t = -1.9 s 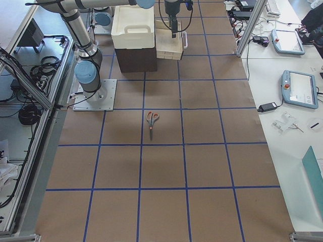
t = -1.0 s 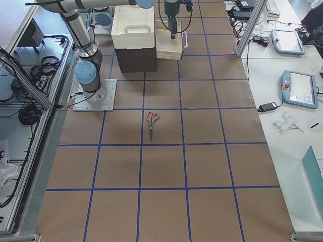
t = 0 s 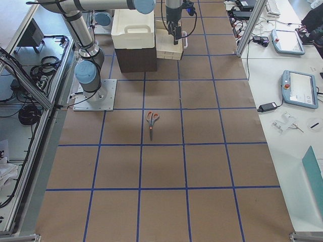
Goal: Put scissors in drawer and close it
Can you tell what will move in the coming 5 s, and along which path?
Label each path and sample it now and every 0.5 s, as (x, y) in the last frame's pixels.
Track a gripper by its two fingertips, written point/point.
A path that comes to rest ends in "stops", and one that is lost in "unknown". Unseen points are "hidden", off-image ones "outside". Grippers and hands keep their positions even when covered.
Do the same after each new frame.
robot's right gripper: (171, 34)/(176, 44) (169, 44)/(177, 54) (162, 67)/(175, 77) (155, 96)/(170, 102) (148, 110)/(163, 114) (146, 120)/(160, 123) (145, 124)/(159, 126) stops

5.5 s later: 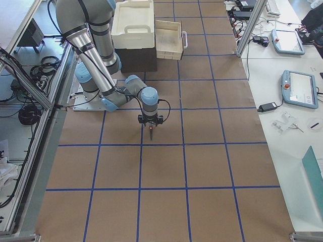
orange-handled scissors: (152, 123) (152, 123) (152, 123) (152, 123) (155, 123) (163, 109) (176, 88) (186, 67) (184, 50) (181, 34) (178, 33)
robot's right gripper: (146, 125)/(156, 126) (146, 126)/(156, 126) (148, 126)/(154, 126) (149, 126)/(154, 126) (151, 126)/(156, 126) (161, 121)/(166, 121) (177, 98)/(183, 97) (184, 68)/(189, 68) (181, 46)/(186, 46) (178, 36)/(182, 36) (176, 33)/(180, 33)

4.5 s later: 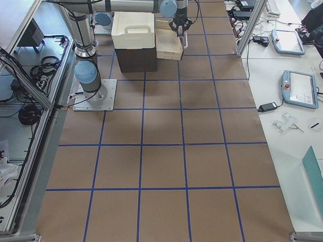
orange-handled scissors: (181, 33) (178, 33) (176, 32) (173, 31) (170, 32) (169, 32) (169, 34) (169, 37) stops
robot's right gripper: (178, 36)/(182, 36) (176, 33)/(180, 33) (174, 34)/(178, 34) (170, 34)/(174, 34) (168, 34)/(172, 34) (166, 35)/(170, 35) (164, 35)/(171, 35) (162, 34)/(174, 34) (164, 32)/(176, 32) (169, 28)/(183, 28) (170, 29)/(185, 30)

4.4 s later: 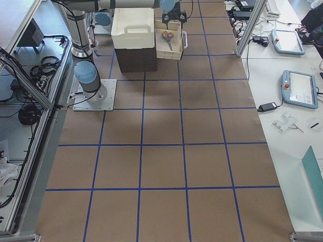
robot's left gripper: outside outside outside outside outside/(193, 3) (196, 8)/(194, 14) (195, 18)/(193, 24) (191, 21)/(189, 28) (187, 21)/(186, 27) (185, 20)/(183, 26) (183, 19)/(182, 25)
robot's right gripper: (168, 29)/(182, 28) (171, 28)/(185, 29) (170, 27)/(183, 32) (172, 23)/(179, 31) (173, 21)/(176, 30) (173, 22)/(174, 31) (174, 24)/(174, 33) (176, 25)/(176, 34) (177, 27)/(177, 37) stops

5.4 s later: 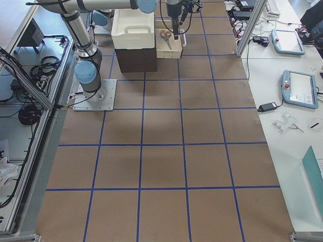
robot's left gripper: (182, 18)/(180, 24) (179, 17)/(178, 23) (178, 16)/(177, 22) (177, 14)/(175, 20) (177, 13)/(176, 18) (182, 13)/(180, 18) (190, 18)/(188, 24) (193, 26)/(192, 32) (190, 29)/(191, 36) (188, 31)/(190, 38) (184, 31)/(185, 38)

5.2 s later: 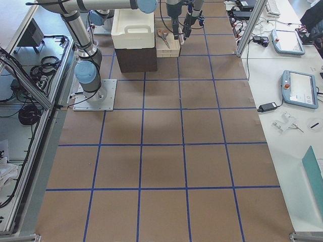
orange-handled scissors: (164, 37) (163, 37) (162, 36) (161, 36) (160, 36) (158, 36) (156, 37) (154, 37) hidden hidden hidden
wooden drawer with white handle: (166, 38) (165, 38) (164, 37) (163, 37) (162, 37) (160, 37) (158, 38) (155, 38) (151, 38) (148, 38) (145, 38)
robot's left gripper: (183, 31)/(184, 39) (182, 31)/(183, 38) (180, 29)/(181, 37) (180, 28)/(181, 36) (178, 28)/(179, 36) (177, 28)/(178, 35) (175, 29)/(175, 37) (173, 28)/(173, 36) (169, 27)/(169, 35) (165, 27)/(165, 36) (163, 28)/(162, 36)

